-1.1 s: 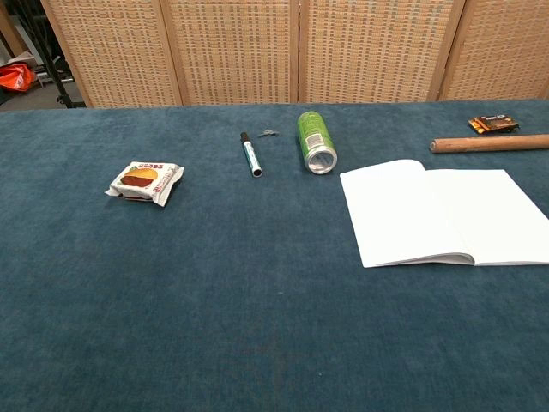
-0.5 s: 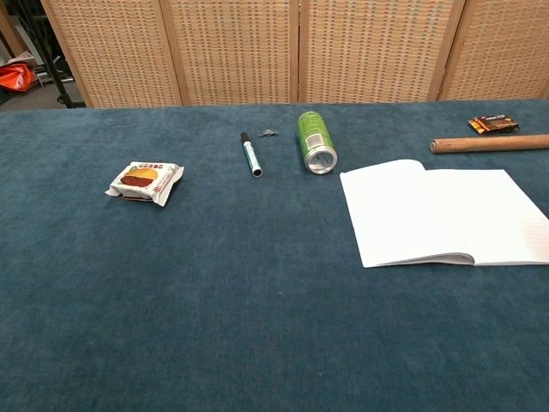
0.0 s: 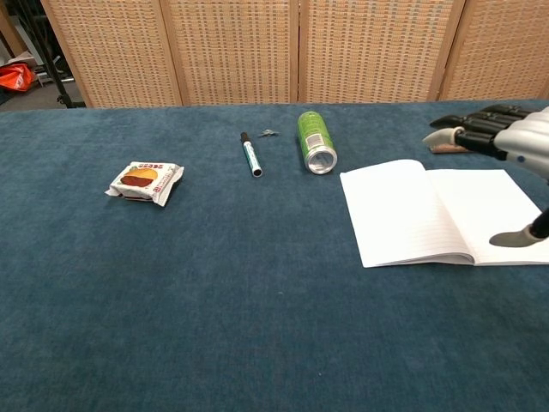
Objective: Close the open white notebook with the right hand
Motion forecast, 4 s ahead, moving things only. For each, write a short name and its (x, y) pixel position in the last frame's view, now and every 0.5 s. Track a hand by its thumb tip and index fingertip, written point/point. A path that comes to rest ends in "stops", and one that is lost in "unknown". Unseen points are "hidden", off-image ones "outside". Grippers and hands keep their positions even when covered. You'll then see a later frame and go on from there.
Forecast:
white notebook with yellow spine: (448, 215) (448, 215) (448, 215) (446, 211) (443, 202) (450, 196) (474, 191) (499, 195) (508, 214)
right robot hand: (492, 241)/(424, 142) (434, 257)/(372, 174) (432, 266)/(373, 188) (427, 258)/(375, 194) (411, 230)/(374, 195) (419, 211)/(392, 187) (461, 187)/(458, 160) (502, 181)/(525, 173) outside

